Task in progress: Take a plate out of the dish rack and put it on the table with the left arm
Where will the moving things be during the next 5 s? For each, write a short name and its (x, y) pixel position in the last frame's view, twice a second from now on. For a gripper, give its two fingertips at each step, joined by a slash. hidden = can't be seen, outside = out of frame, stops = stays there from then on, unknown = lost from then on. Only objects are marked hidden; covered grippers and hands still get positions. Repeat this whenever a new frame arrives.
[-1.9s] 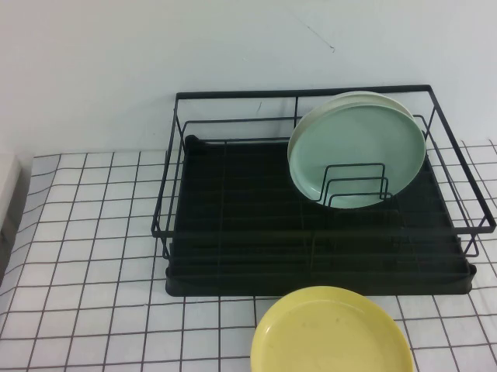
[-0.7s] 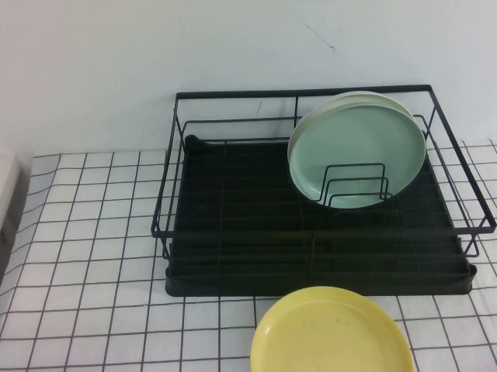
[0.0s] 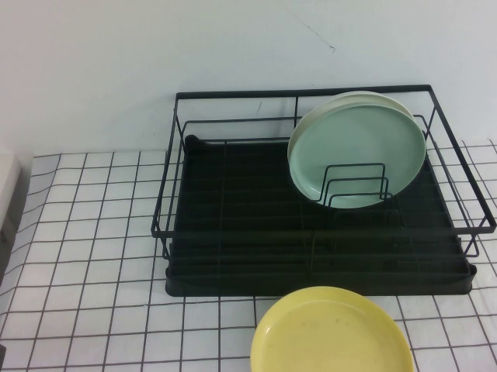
mint green plate: (357, 157) (357, 157) (357, 157) (357, 157) (357, 157) (357, 157) (357, 157) (357, 157) (359, 157) (365, 162) (372, 166)
robot's left gripper: outside (25, 347)/(25, 347) (111, 281)/(111, 281) (197, 181)/(197, 181) (281, 132)/(293, 146) (302, 122)/(314, 143) (305, 119)/(317, 139) (308, 128)/(320, 148) (308, 133)/(320, 150) (312, 128)/(315, 132) (332, 48)/(334, 52)

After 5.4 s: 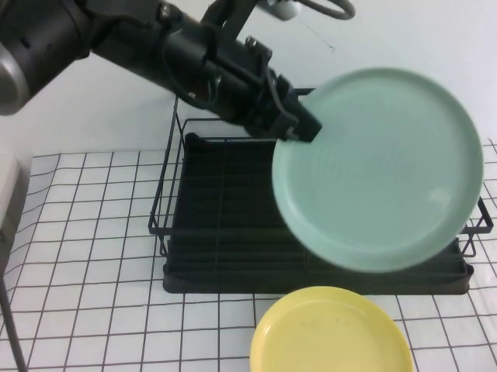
mint green plate: (377, 170) (359, 228) (341, 285) (332, 335) (334, 340) (335, 351) stops
robot's left gripper: (311, 129)/(314, 131) (272, 258)/(275, 260) (262, 305)/(266, 306) (271, 316)/(274, 317) (272, 313)/(283, 317) (271, 290)/(291, 302) (272, 263)/(274, 265) (238, 220)/(238, 220) (114, 300)/(115, 300) (104, 347)/(104, 347) (21, 333)/(22, 333)

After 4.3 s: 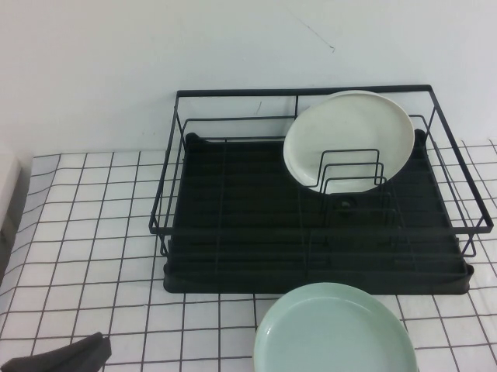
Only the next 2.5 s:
robot's left gripper: (106, 344)/(106, 344) (78, 335)/(78, 336) outside outside stops

